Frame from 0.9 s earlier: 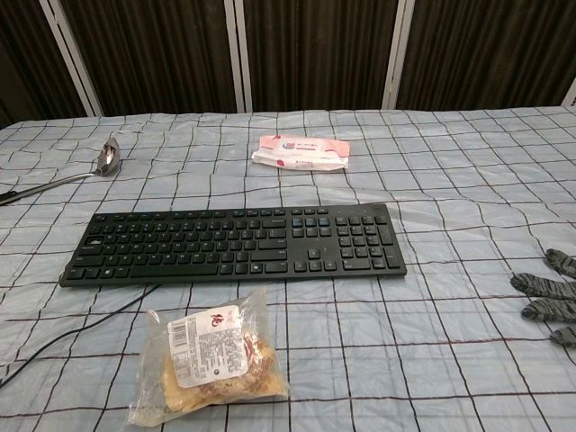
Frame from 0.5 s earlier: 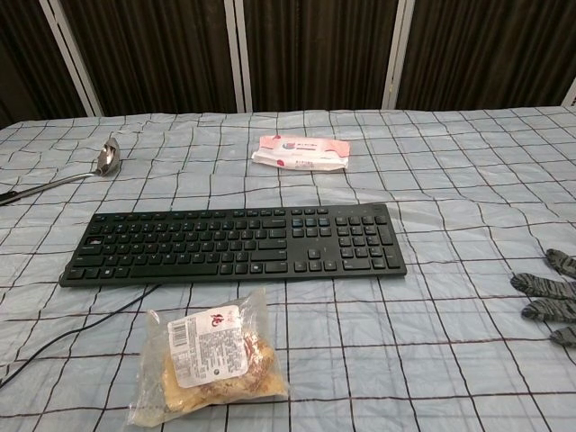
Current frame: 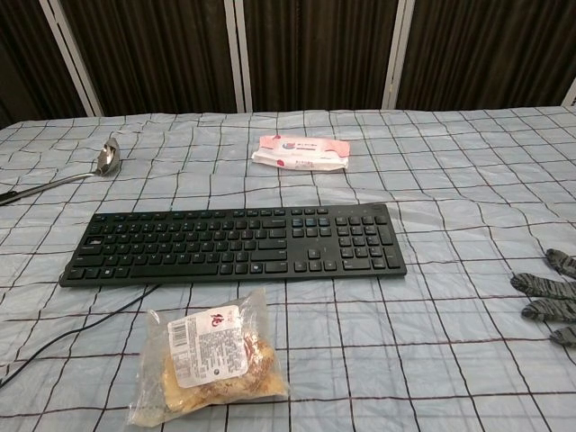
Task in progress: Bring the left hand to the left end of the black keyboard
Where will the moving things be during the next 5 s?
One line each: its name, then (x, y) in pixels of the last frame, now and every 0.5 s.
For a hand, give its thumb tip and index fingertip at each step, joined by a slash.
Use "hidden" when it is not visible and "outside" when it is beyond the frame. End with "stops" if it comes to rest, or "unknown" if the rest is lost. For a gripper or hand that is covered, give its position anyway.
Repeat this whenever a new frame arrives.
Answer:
left robot hand: outside outside outside (68, 204)/(113, 193) (86, 220)/(125, 210) (94, 222)/(130, 212) (98, 229)/(133, 217) (103, 233)/(136, 218) (104, 232)/(137, 217) (92, 203)/(132, 190) (49, 179)/(98, 139)

